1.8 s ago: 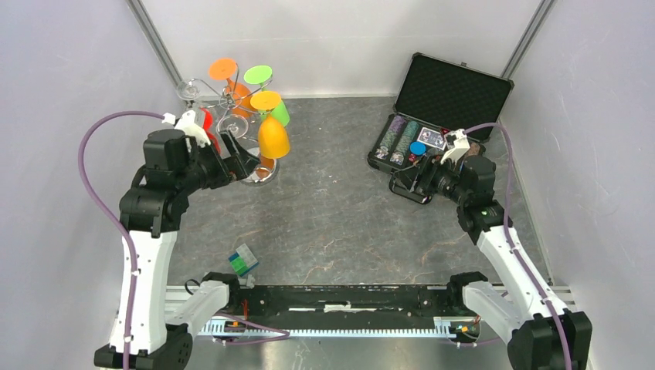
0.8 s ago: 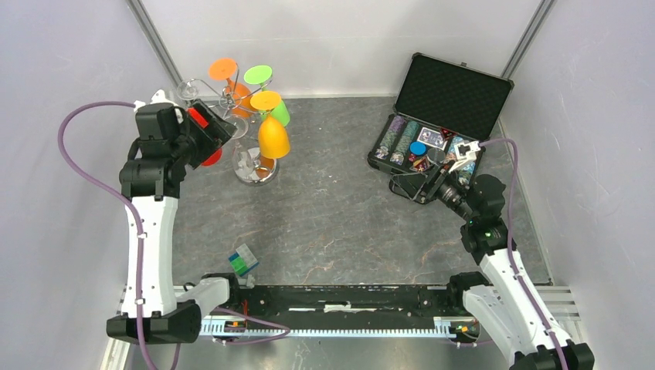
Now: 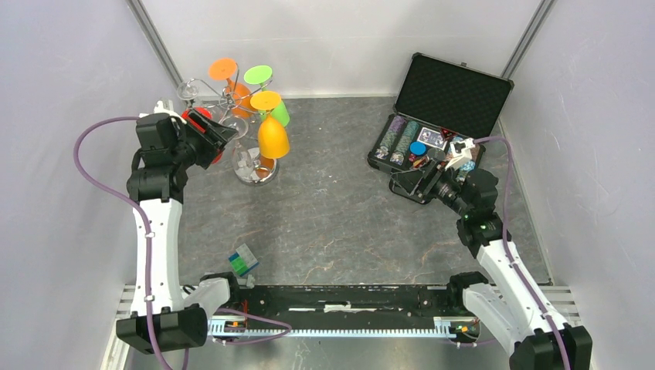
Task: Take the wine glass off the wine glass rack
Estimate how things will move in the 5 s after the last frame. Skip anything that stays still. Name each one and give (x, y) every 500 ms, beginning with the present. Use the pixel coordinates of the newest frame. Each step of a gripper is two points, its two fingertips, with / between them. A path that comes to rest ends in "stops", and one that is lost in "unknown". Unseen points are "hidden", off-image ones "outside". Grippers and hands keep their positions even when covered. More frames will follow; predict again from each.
clear champagne flute: (241, 151) (241, 151) (241, 155) (241, 155) (240, 155) (240, 155) (242, 153) (239, 153) (234, 152) (224, 144) (240, 143)
robot's left gripper: (224, 146)/(235, 131) (220, 148)/(232, 132) (226, 141)/(230, 133) (229, 138)/(230, 134) (227, 135)/(227, 132) (227, 131)/(226, 125) (223, 128)/(223, 127) (226, 129)/(226, 129) (222, 128)/(222, 128) (214, 116)/(214, 116) (235, 111)/(235, 111)

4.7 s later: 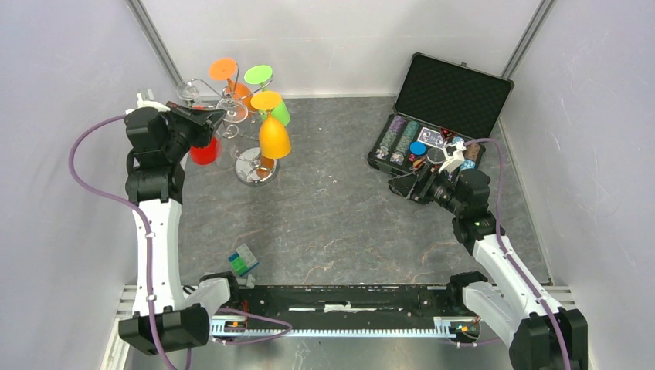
clear champagne flute: (233, 140) (247, 146) (272, 159) (318, 174) (334, 180) (337, 181) (336, 179) (354, 164) (369, 159) stops
robot's left gripper: (224, 111)/(224, 111) (240, 114)/(240, 114) (273, 135)/(273, 135) (317, 157)/(317, 157) (326, 159)/(326, 159) (326, 160)/(326, 160) (325, 160)/(325, 160) (313, 182)/(319, 164) (333, 186)/(333, 171) (339, 176)/(338, 167) (341, 169)/(341, 169)
robot's right gripper: (390, 180)/(402, 181) (387, 183)/(399, 182) (355, 204)/(363, 190) (341, 190)/(348, 169) (335, 192)/(337, 172) (328, 182)/(329, 173) (326, 173)/(326, 173) (351, 149)/(351, 149) (394, 133)/(394, 133) (394, 137)/(394, 137) (395, 140)/(395, 140)

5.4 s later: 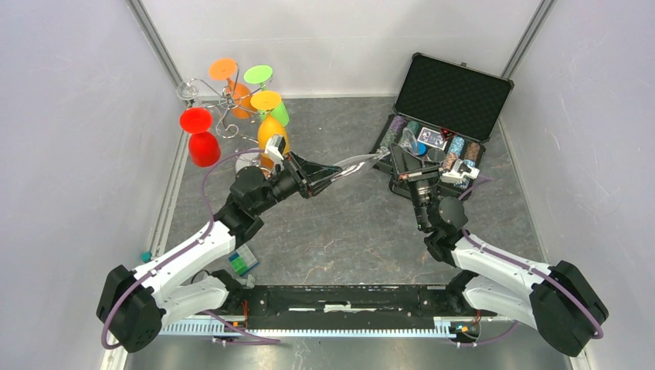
clear champagne flute: (365, 162) (350, 160) (322, 158) (313, 153) stops
robot's left gripper: (341, 170)/(341, 168) (338, 164)/(338, 164) (322, 157)/(322, 157) (314, 166)/(314, 166) (329, 161)/(329, 161) (320, 146)/(331, 148) (311, 130)/(340, 135) (259, 100)/(294, 100) (185, 113)/(213, 95) (175, 137)/(191, 116) (184, 138)/(195, 122)
robot's right gripper: (391, 145)/(391, 145) (382, 149)/(382, 153) (367, 180)/(371, 182) (385, 197)/(398, 198) (391, 204)/(405, 207) (399, 207)/(412, 211) (398, 207)/(413, 212) (388, 205)/(402, 209) (383, 203)/(397, 206) (390, 203)/(406, 207) (391, 205)/(406, 209)

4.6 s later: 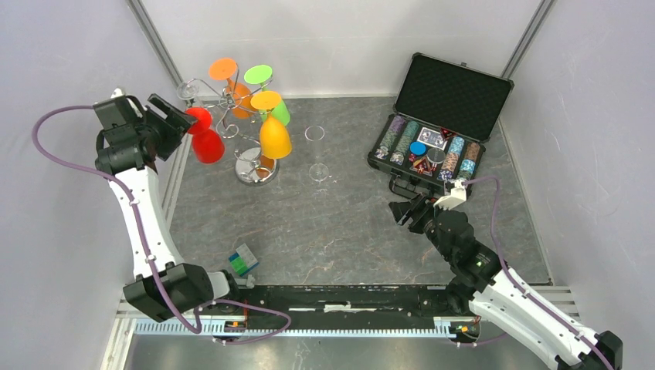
red wine glass: (203, 136) (205, 134) (202, 137) (192, 134) (185, 138) (183, 131) (192, 120) (207, 128) (210, 142) (234, 156) (282, 166)
robot's left gripper: (181, 139)/(195, 119) (184, 137)/(194, 123) (185, 133)/(192, 123) (192, 126)/(192, 125) (190, 121)/(190, 121) (183, 113)/(183, 113) (192, 103)/(192, 103) (206, 113)/(206, 113) (201, 128)/(201, 128) (228, 146)/(228, 146) (264, 154)/(264, 154)
robot's right gripper: (391, 203)/(406, 207) (391, 206)/(405, 210) (392, 206)/(406, 210) (393, 205)/(407, 210) (394, 204)/(409, 208) (396, 202)/(410, 207) (396, 202)/(411, 207) (393, 203)/(411, 208) (389, 204)/(409, 208) (376, 203)/(392, 203) (360, 200)/(365, 196)

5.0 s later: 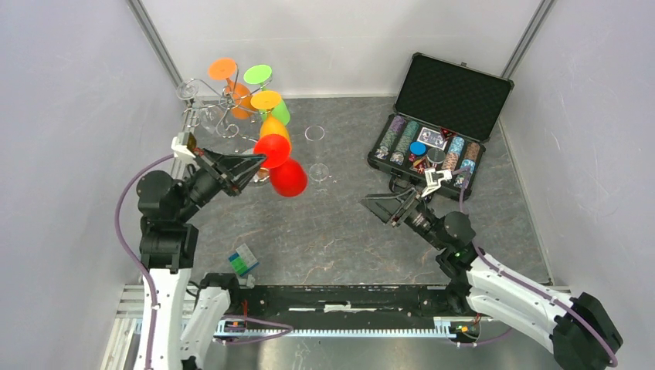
red wine glass: (283, 167) (309, 134) (307, 120) (326, 111) (357, 97) (375, 99) (364, 138) (357, 157) stops
robot's left gripper: (265, 155)/(265, 155) (284, 125)/(284, 125) (260, 115)/(260, 115) (261, 121)/(261, 121) (292, 131)/(259, 120) (304, 140)/(305, 133) (265, 152)/(285, 149) (254, 157)/(278, 155) (252, 159)/(277, 156) (252, 159)/(277, 154) (267, 173)/(285, 160)
robot's right gripper: (360, 199)/(365, 196) (374, 183)/(371, 172) (362, 154)/(359, 136) (345, 148)/(339, 137) (351, 138)/(351, 138) (384, 100)/(384, 100) (362, 145)/(362, 145) (350, 161)/(350, 161) (350, 160)/(351, 160) (343, 152)/(352, 147) (353, 155)/(368, 147)

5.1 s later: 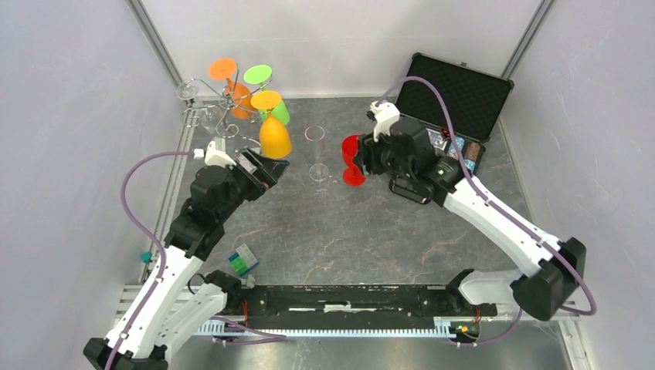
robot's left gripper: (269, 175)/(286, 161) (266, 162)/(279, 147) (247, 109)/(258, 94) (240, 111)/(253, 97) (246, 106)/(254, 96) (254, 103)/(258, 96) (256, 102)/(258, 98) (259, 101)/(260, 99) (263, 100)/(264, 96) (269, 95)/(270, 91) (274, 94)/(274, 94)
robot's right gripper: (355, 158)/(370, 151) (364, 171)/(380, 163) (367, 173)/(382, 165) (366, 176)/(381, 167) (366, 178)/(381, 170) (366, 181)/(381, 172) stops

